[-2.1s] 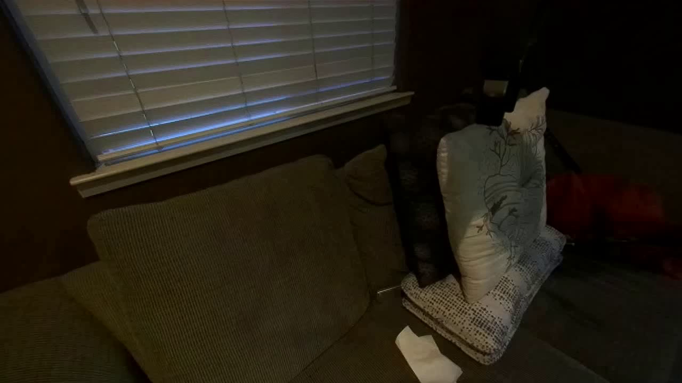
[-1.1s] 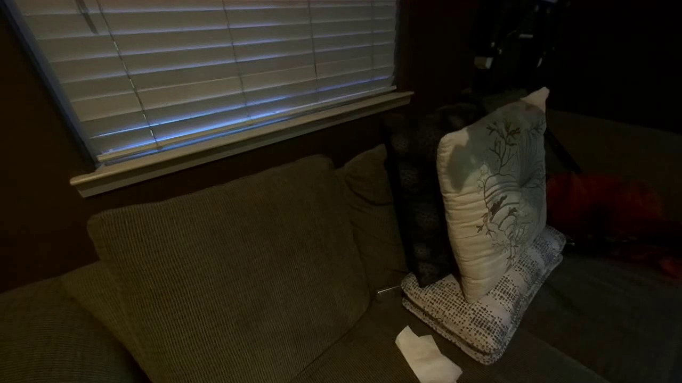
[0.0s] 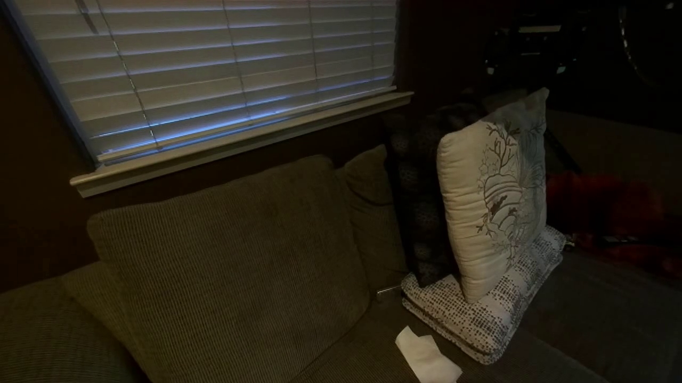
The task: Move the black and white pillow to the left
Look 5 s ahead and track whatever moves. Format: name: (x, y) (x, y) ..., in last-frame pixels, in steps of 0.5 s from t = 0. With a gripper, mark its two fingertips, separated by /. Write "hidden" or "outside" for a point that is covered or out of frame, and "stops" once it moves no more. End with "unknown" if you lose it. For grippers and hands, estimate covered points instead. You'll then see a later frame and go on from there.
black two-finger gripper: (489, 88)/(556, 87) (471, 96)/(534, 99) (463, 102)/(518, 108) (464, 110)/(515, 117) (468, 114)/(518, 120) (464, 113)/(512, 120) (455, 114)/(501, 121) (444, 116)/(488, 124) (435, 121)/(476, 129) (432, 124)/(471, 133) (431, 126)/(470, 134)

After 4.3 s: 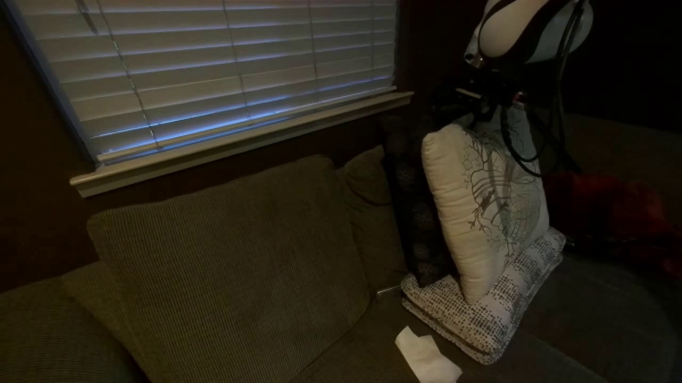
black two-finger gripper: (433, 123)/(472, 132) (432, 125)/(471, 133) (430, 127)/(469, 135) (430, 129)/(468, 136) (433, 126)/(473, 133) (436, 122)/(478, 129) (439, 116)/(480, 122) (447, 114)/(490, 119) (451, 117)/(495, 122) (444, 123)/(488, 129) (437, 126)/(476, 131)

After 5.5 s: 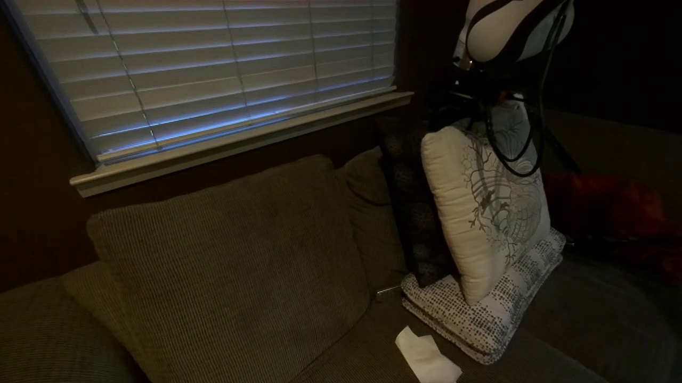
white embroidered pillow: (486, 198) (485, 199) (484, 199) (484, 199) (484, 198) (482, 203) (480, 212) (464, 225) (454, 239) (450, 252) (446, 266)
black floral pillow: (437, 191) (436, 192) (436, 193) (437, 193) (436, 193) (430, 199) (420, 206) (396, 213) (383, 227) (377, 244) (371, 261)
black two-finger gripper: (429, 130)/(468, 135) (429, 135)/(461, 140) (433, 138)/(453, 143) (439, 140)/(448, 144) (444, 137)/(453, 141) (447, 133)/(456, 136) (445, 127)/(455, 131) (434, 125)/(445, 128) (425, 138)/(437, 141) (417, 158)/(430, 161) (410, 178)/(423, 181)

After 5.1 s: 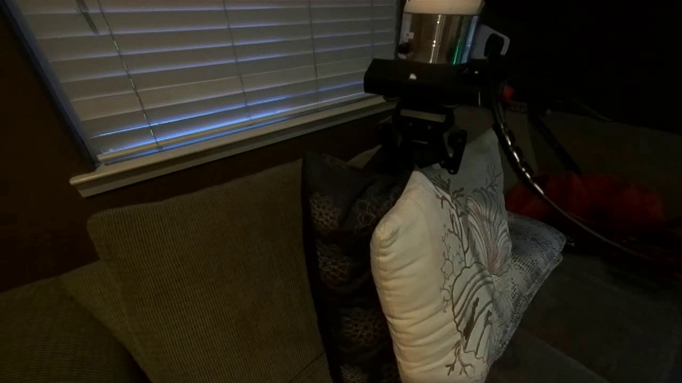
white embroidered pillow: (444, 269) (428, 274) (412, 278) (392, 283) (370, 289) (359, 296) (351, 304) (344, 310) (339, 315) (334, 323) (330, 332)
black floral pillow: (370, 266) (350, 264) (331, 262) (313, 266) (295, 274) (289, 282) (286, 292) (283, 300) (282, 307) (280, 314) (279, 320)
black two-finger gripper: (408, 183)/(421, 186) (395, 180)/(408, 184) (382, 178)/(394, 182) (364, 181)/(377, 185) (344, 188)/(358, 193) (334, 200)/(347, 204) (327, 213)/(340, 217) (320, 224)/(333, 229) (315, 234)/(327, 238) (309, 242)/(322, 245) (303, 242)/(321, 244)

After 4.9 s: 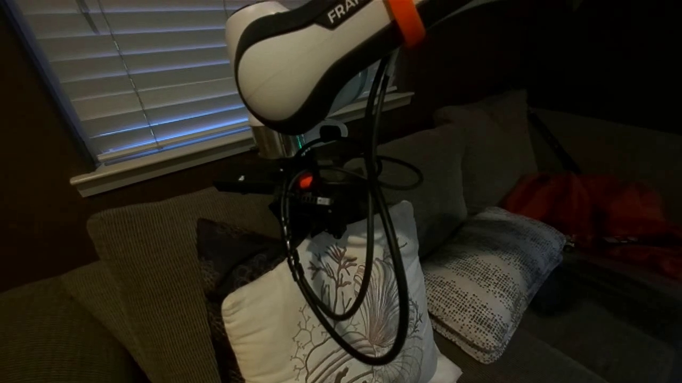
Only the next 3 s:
white embroidered pillow: (331, 328) (327, 344) (326, 351) stops
black two-finger gripper: (306, 245)/(320, 248) (296, 236)/(326, 232) (283, 216)/(332, 206) (283, 198)/(344, 183) (298, 190)/(359, 167) (320, 183)/(377, 150) (298, 184)/(356, 152)

